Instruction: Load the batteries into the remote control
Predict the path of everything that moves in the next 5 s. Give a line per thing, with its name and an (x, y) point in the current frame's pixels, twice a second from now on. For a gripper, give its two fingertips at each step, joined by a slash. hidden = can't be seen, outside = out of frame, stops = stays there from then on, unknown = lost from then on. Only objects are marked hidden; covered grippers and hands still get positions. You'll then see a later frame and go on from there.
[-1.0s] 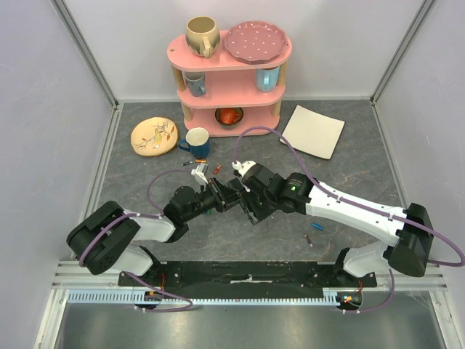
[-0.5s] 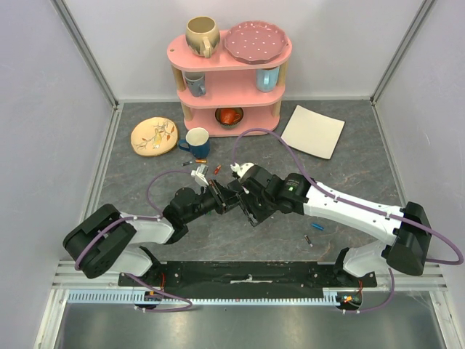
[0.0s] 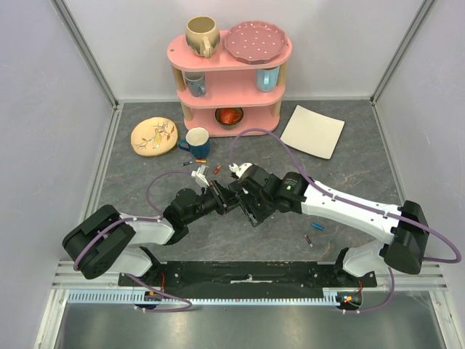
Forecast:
black remote control: (245, 203) (245, 202) (246, 202) (246, 201) (247, 198) (247, 198) (242, 196) (220, 183) (223, 186) (227, 189) (231, 192)
robot's left gripper: (249, 197)/(249, 196) (249, 197)/(249, 196) (249, 196)/(250, 196) (249, 196)/(249, 195) (251, 192)/(251, 191) (251, 192)/(251, 192) (244, 193)/(245, 193) (219, 175)/(221, 175) (223, 183)/(226, 183) (228, 187)/(230, 187) (230, 189)/(235, 191)
robot's right gripper: (250, 217)/(258, 212) (251, 216)/(259, 211) (252, 215)/(259, 209) (251, 214)/(259, 208) (253, 211)/(262, 205) (252, 211)/(263, 201) (261, 204)/(273, 196) (272, 204)/(284, 198) (276, 203)/(289, 197) (281, 204)/(294, 199) (284, 205)/(298, 199)

